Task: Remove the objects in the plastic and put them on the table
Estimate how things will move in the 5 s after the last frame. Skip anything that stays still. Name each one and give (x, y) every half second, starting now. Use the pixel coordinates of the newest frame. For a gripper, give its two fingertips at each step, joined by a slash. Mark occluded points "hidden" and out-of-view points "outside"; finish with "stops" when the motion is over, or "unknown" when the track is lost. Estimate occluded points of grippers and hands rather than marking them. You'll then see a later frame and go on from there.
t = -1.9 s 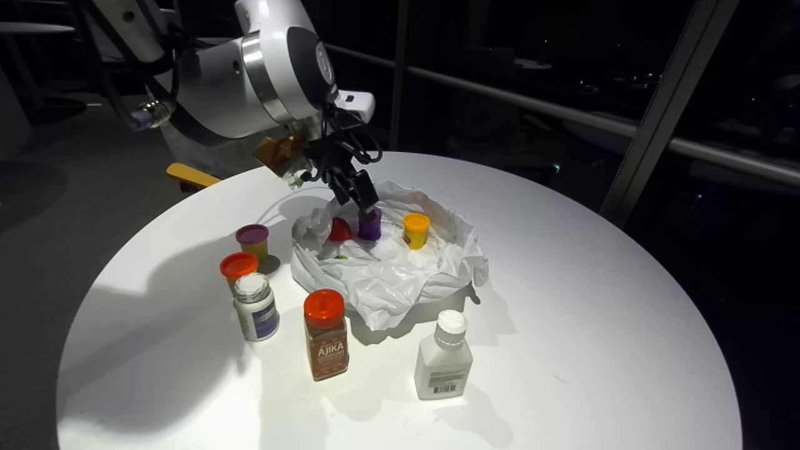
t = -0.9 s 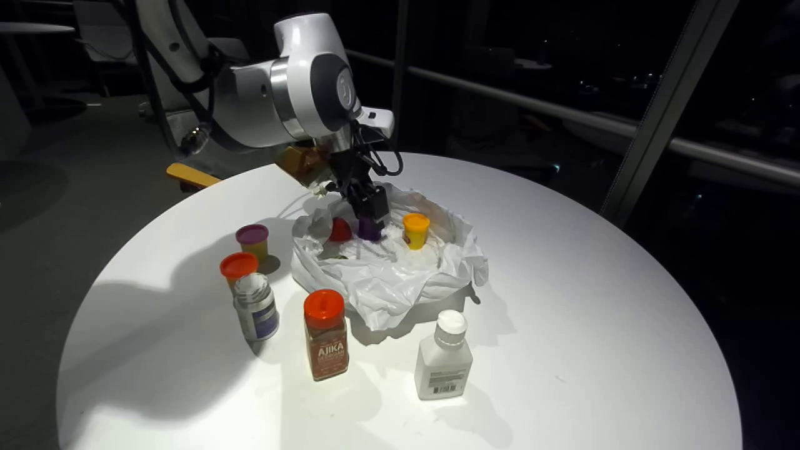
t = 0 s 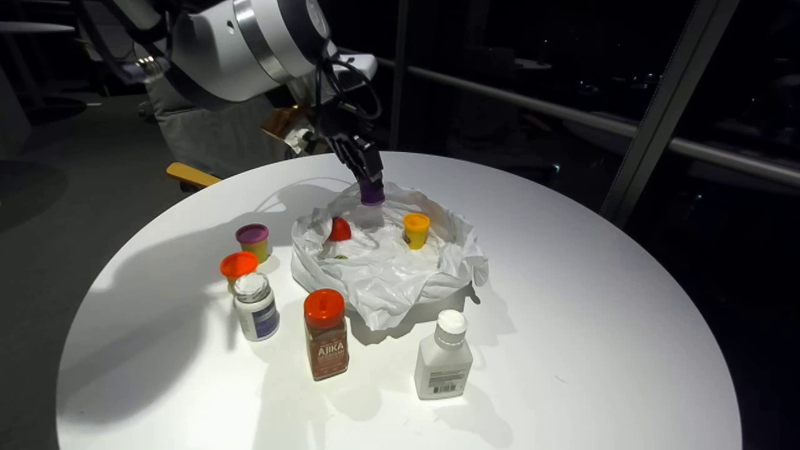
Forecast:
purple play-dough tub: (371, 189) (299, 161) (273, 189) (251, 221) (246, 228) stops
yellow tub with magenta lid: (254, 243) (254, 243) (263, 246) (272, 250) stops
gripper: (378, 189)/(365, 182) (302, 159)/(291, 154) (246, 204)/(234, 198) (250, 229)/(238, 223) (260, 221)/(240, 212) (297, 171)/(274, 160) (377, 184)/(349, 175) (413, 222)/(380, 208) (409, 231)/(378, 214) (419, 233)/(391, 214) (421, 232)/(401, 218)

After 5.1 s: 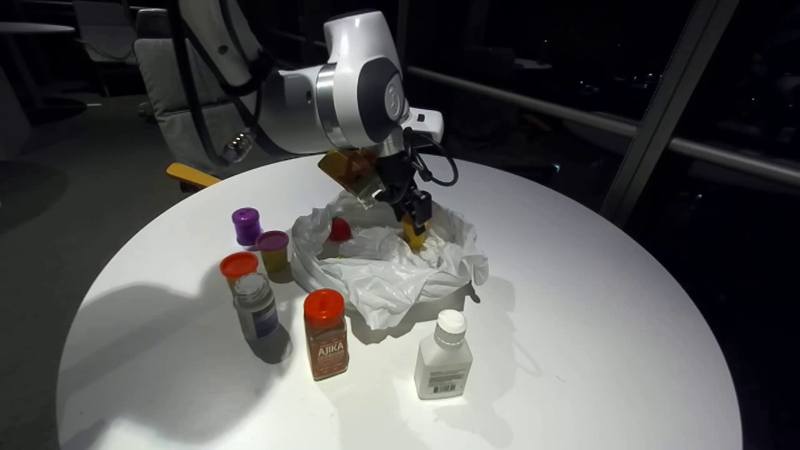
yellow tub with orange lid: (416, 231) (423, 228) (395, 196) (330, 195) (236, 212) (215, 233) (231, 245) stops
gripper: (420, 233)/(402, 220) (428, 228)/(412, 218) (400, 193)/(383, 186) (339, 187)/(322, 182) (234, 206)/(215, 200) (220, 234)/(201, 227) (234, 247)/(214, 237) (252, 223)/(220, 208) (265, 153)/(238, 149) (239, 99)/(208, 110) (233, 87)/(199, 101)

